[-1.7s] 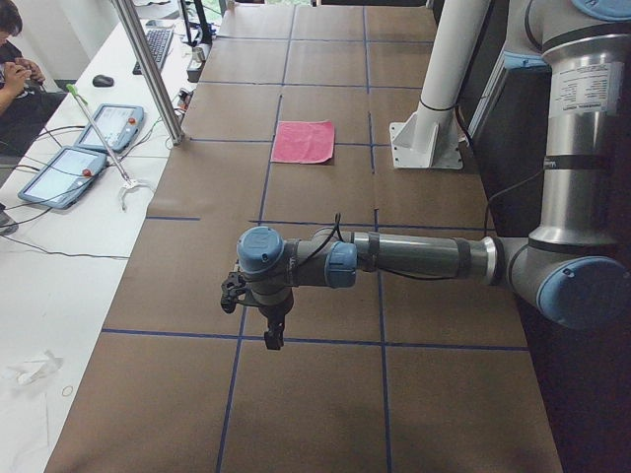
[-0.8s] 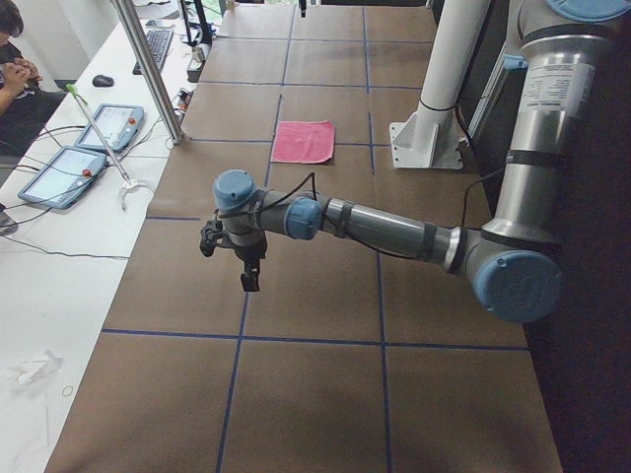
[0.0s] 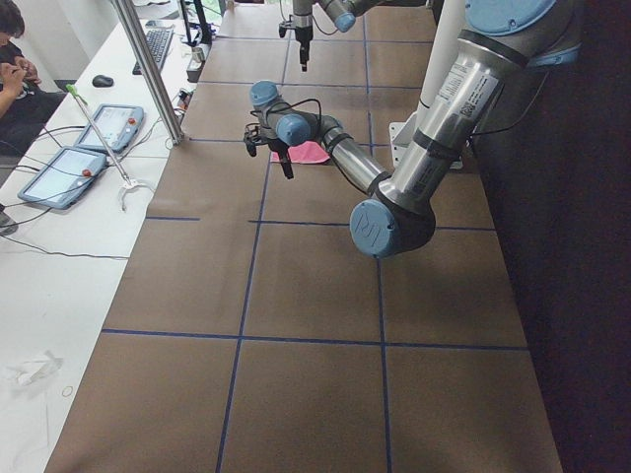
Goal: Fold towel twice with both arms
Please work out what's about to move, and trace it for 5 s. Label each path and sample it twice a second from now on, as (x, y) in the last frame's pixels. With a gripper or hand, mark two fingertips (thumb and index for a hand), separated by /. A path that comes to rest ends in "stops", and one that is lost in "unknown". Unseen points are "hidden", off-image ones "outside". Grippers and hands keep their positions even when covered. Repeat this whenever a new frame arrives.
hand on the right: (25, 65)/(18, 61) (25, 65)/(19, 62) (25, 66)/(20, 63) (25, 67)/(21, 64) (26, 67)/(22, 66) (27, 69)/(22, 70) (28, 69)/(22, 72) (27, 69)/(21, 72) (26, 67)/(21, 70) (32, 68)/(35, 78) (34, 69)/(41, 80)
robot's left gripper: (291, 179)/(287, 160) (314, 159)/(302, 144) (335, 153)/(320, 141) (339, 154)/(324, 143) (338, 157)/(323, 146) (337, 161)/(322, 150) (336, 165)/(321, 154) (337, 167)/(324, 157) (335, 165)/(327, 159) stops
robot's right gripper: (305, 71)/(307, 61) (316, 97)/(320, 86) (323, 108)/(330, 97) (325, 115)/(335, 104) (318, 119)/(329, 108) stops

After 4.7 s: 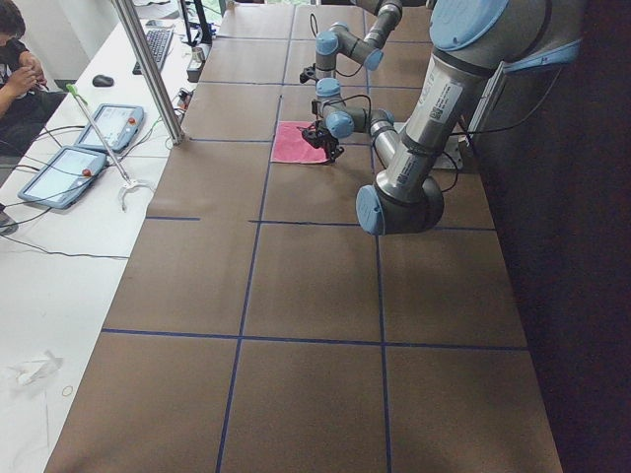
hand on the left: (32, 71)/(38, 76) (29, 69)/(36, 74) (26, 68)/(33, 71) (24, 66)/(30, 69) stops
robot's left gripper: (333, 163)/(329, 159) (333, 163)/(328, 159) (330, 161)/(330, 161) (330, 160)/(330, 160) (330, 160)/(330, 160) (330, 160)/(329, 160) (330, 160)/(329, 160) (329, 160)/(329, 160) (329, 159)/(329, 159) (323, 157)/(323, 157) (313, 151)/(313, 151)

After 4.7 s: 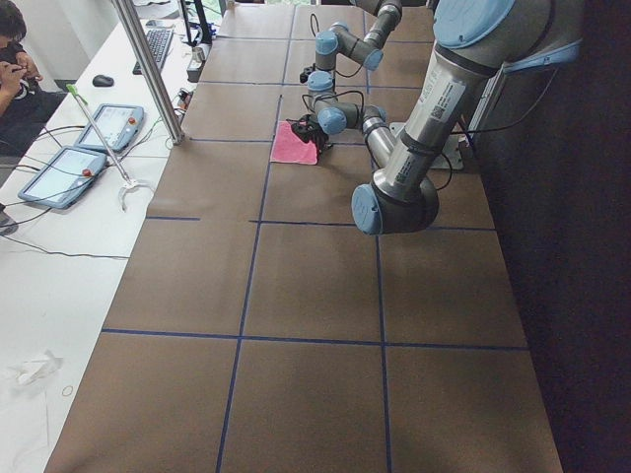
hand on the right: (29, 67)/(36, 77) (28, 67)/(34, 77) (28, 68)/(33, 78) (28, 68)/(31, 77) (28, 67)/(27, 73) (28, 66)/(23, 70) stops
robot's left gripper: (320, 155)/(320, 155) (310, 149)/(310, 149) (306, 149)/(306, 149) (309, 147)/(309, 147) (318, 144)/(317, 144) (323, 140)/(323, 139) (325, 141)/(325, 141) (317, 145)/(316, 145) (305, 148)/(305, 148) (299, 150)/(299, 150) (291, 152)/(291, 152)
robot's right gripper: (325, 118)/(325, 118) (317, 113)/(317, 112) (314, 110)/(314, 110) (317, 110)/(317, 110) (324, 110)/(324, 110) (329, 108)/(329, 108) (330, 109)/(330, 109) (321, 108)/(321, 108) (314, 110)/(314, 110) (306, 116)/(307, 115) (300, 114)/(300, 114)

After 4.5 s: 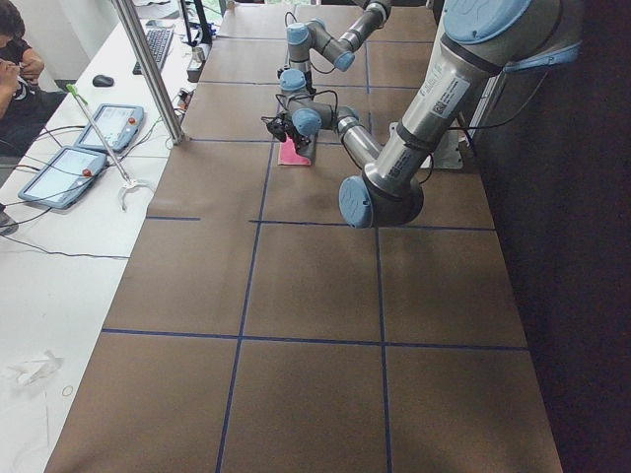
hand on the left: (15, 66)/(20, 67) (15, 66)/(20, 68) (16, 67)/(21, 69) (17, 67)/(22, 70) (23, 70)/(27, 75) (30, 76)/(35, 80) (40, 84)/(45, 88) (50, 93)/(55, 95) (56, 101)/(61, 103) (52, 107)/(57, 110) (50, 107)/(55, 111)
hand on the right: (27, 66)/(21, 69) (27, 66)/(22, 70) (27, 66)/(23, 72) (27, 66)/(25, 73) (31, 69)/(34, 79) (34, 71)/(42, 83) (36, 72)/(43, 83) (37, 73)/(44, 83) (42, 74)/(49, 83) (55, 74)/(60, 82) (64, 73)/(68, 81)
robot's left gripper: (298, 150)/(298, 150) (291, 152)/(291, 152) (287, 155)/(287, 154) (287, 155)/(284, 152) (286, 157)/(273, 146) (280, 162)/(267, 145) (291, 163)/(283, 145) (302, 166)/(296, 148) (304, 167)/(300, 154) (305, 166)/(302, 156) (305, 164)/(304, 159)
robot's right gripper: (306, 115)/(306, 115) (300, 114)/(300, 114) (297, 116)/(297, 116) (295, 117)/(297, 116) (280, 113)/(293, 106) (265, 89)/(277, 82) (268, 74)/(277, 67) (272, 72)/(279, 64) stops

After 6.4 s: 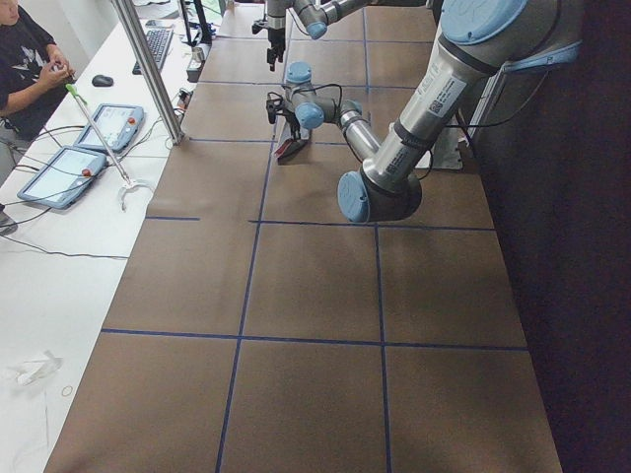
pink and grey towel: (293, 140) (293, 136) (294, 132) stops
hand on the left: (60, 65)/(68, 71) (61, 63)/(67, 69) (62, 60)/(68, 65) (63, 55)/(70, 59) (61, 55)/(68, 60) (60, 58)/(66, 62) (60, 60)/(66, 65) (62, 60)/(69, 65) (57, 58)/(64, 62) (52, 56)/(59, 59) (49, 54)/(56, 57)
robot's left gripper: (294, 142)/(294, 141) (297, 132)/(297, 131) (301, 120)/(301, 120) (306, 114)/(306, 114) (308, 117)/(308, 116) (302, 121)/(310, 111) (290, 120)/(301, 106) (270, 136)/(279, 118) (250, 187)/(260, 165) (234, 264)/(245, 236) (249, 341)/(262, 307)
robot's right gripper: (273, 71)/(280, 63) (273, 70)/(280, 62) (274, 69)/(281, 61) (274, 68)/(282, 60) (274, 67)/(282, 59) (273, 66)/(281, 58) (272, 61)/(279, 54) (271, 48)/(277, 41) (281, 32)/(283, 24) (289, 17)/(290, 8) (292, 16)/(292, 7)

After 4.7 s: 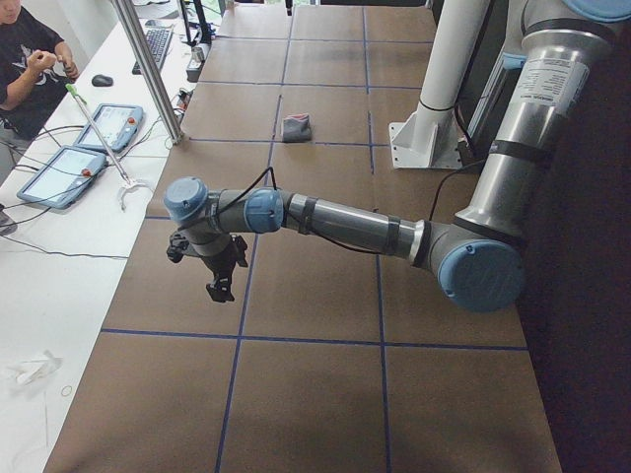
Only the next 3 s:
hand on the left: (50, 55)/(57, 58) (48, 53)/(55, 56) (49, 56)/(57, 59) (57, 67)/(64, 72) (65, 79)/(71, 84) stops
hand on the right: (66, 68)/(72, 77) (60, 60)/(61, 67) (57, 57)/(56, 63) (61, 64)/(63, 70) (65, 70)/(70, 77) (72, 64)/(78, 69) (78, 58)/(86, 61)
robot's left gripper: (233, 296)/(245, 266) (260, 356)/(273, 321) (265, 355)/(272, 319) (266, 351)/(270, 315) stops
robot's right gripper: (290, 16)/(291, 7) (293, 16)/(294, 7) (296, 15)/(297, 7) (299, 15)/(300, 6) (306, 13)/(308, 5) stops

